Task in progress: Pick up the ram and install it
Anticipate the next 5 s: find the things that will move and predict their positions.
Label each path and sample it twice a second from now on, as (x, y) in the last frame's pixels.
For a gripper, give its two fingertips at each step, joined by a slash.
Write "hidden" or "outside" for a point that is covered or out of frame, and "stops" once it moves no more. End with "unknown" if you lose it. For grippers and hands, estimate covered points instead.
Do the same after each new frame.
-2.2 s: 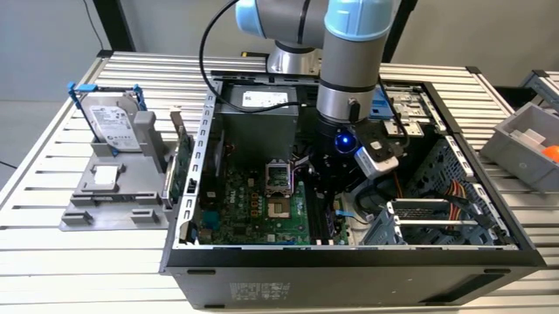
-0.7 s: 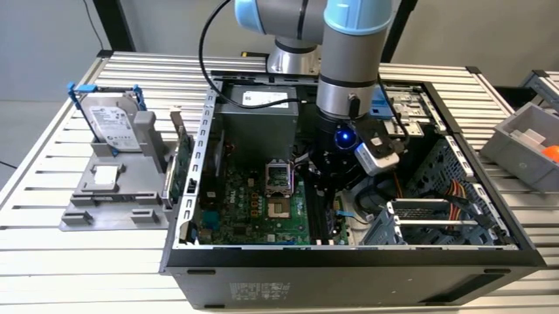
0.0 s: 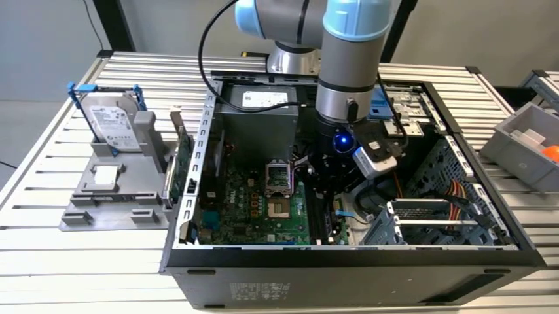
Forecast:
gripper: (326, 207)/(326, 207) (326, 208)/(326, 208) (326, 208)/(326, 208) (351, 201)/(303, 201) (354, 194)/(304, 194) (339, 194)/(321, 193) (329, 195)/(329, 195) (326, 188)/(326, 188) (323, 182)/(323, 182) (321, 178)/(321, 178) (322, 174)/(322, 174)

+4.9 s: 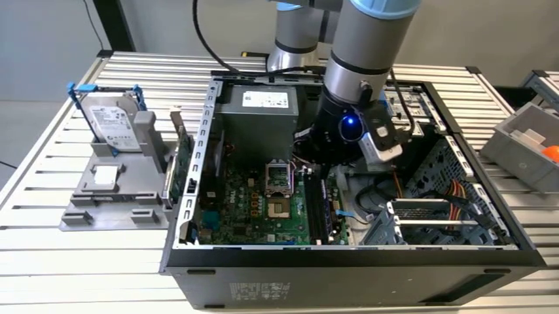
gripper: (322, 175)/(322, 175) (323, 170)/(323, 170) (325, 165)/(325, 165) (330, 163)/(330, 163) (331, 163)/(331, 163) (331, 163)/(331, 163) (331, 163)/(331, 163) (332, 163)/(332, 163) (336, 164)/(336, 164) (338, 164)/(338, 164) (339, 167)/(339, 167)

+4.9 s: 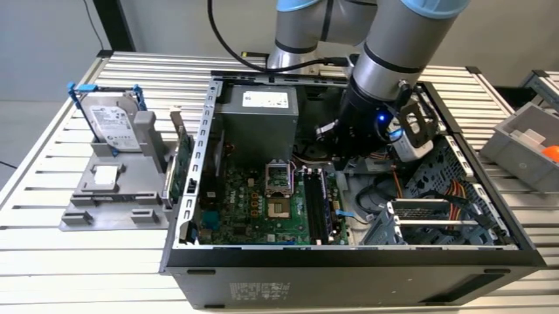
gripper: (338, 166)/(338, 166) (340, 173)/(340, 173) (341, 178)/(341, 178) (343, 186)/(343, 186) (342, 187)/(342, 187) (341, 187)/(341, 187) (341, 188)/(341, 188) (340, 187)/(340, 187) stops

